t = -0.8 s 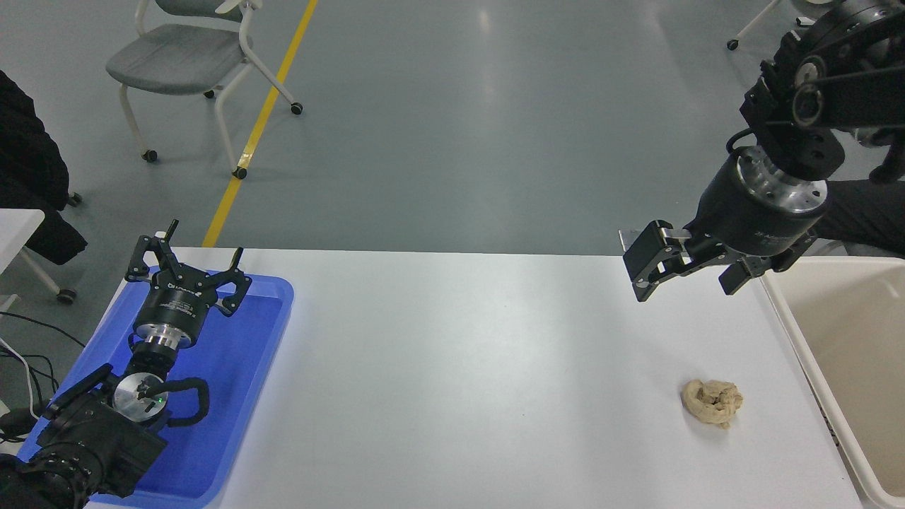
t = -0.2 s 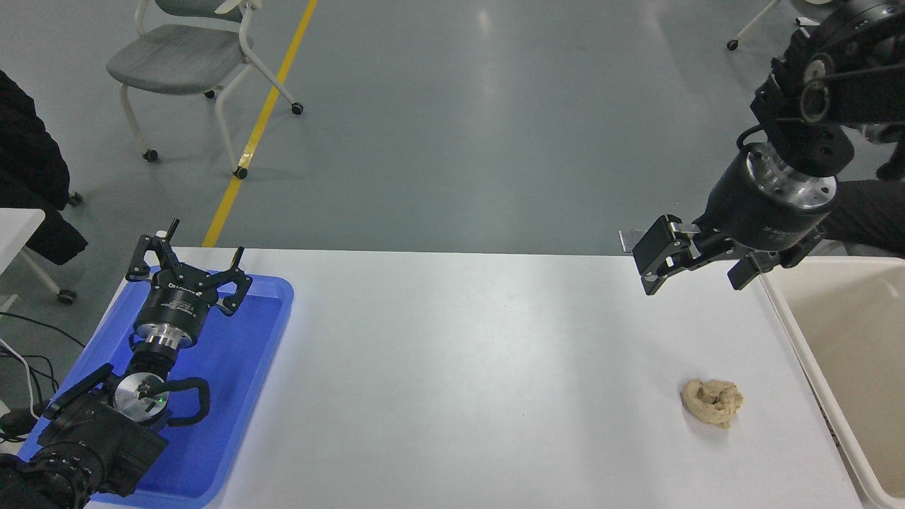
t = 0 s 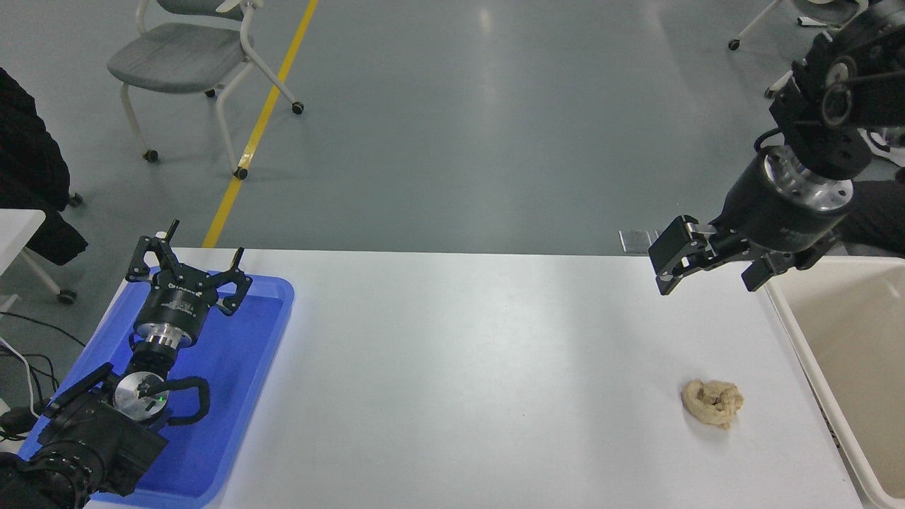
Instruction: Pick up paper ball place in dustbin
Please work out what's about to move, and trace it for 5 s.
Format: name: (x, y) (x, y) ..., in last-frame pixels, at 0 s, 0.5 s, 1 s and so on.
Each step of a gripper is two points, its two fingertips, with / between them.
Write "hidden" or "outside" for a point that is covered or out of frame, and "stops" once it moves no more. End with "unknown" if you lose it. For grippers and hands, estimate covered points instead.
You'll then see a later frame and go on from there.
crumpled brown paper ball: (713, 402) (713, 402) (713, 402) (713, 402) (710, 401) (724, 371) (777, 320) (839, 279) hidden hidden hidden
robot's right gripper: (669, 287)/(749, 284) (731, 310)/(804, 311) (712, 355)/(772, 360) (699, 385)/(755, 393) (697, 400)/(716, 403) (708, 385)/(708, 385) (785, 310)/(785, 310) (845, 269)/(845, 269) outside outside outside

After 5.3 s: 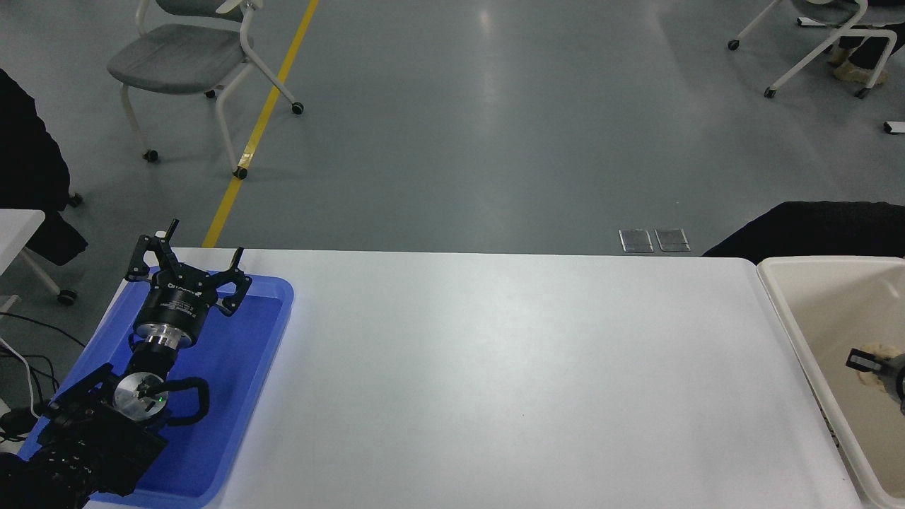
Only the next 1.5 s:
robot's right gripper: (883, 366)/(884, 366) (843, 358)/outside (837, 322)/(898, 351) (759, 212)/(756, 263)

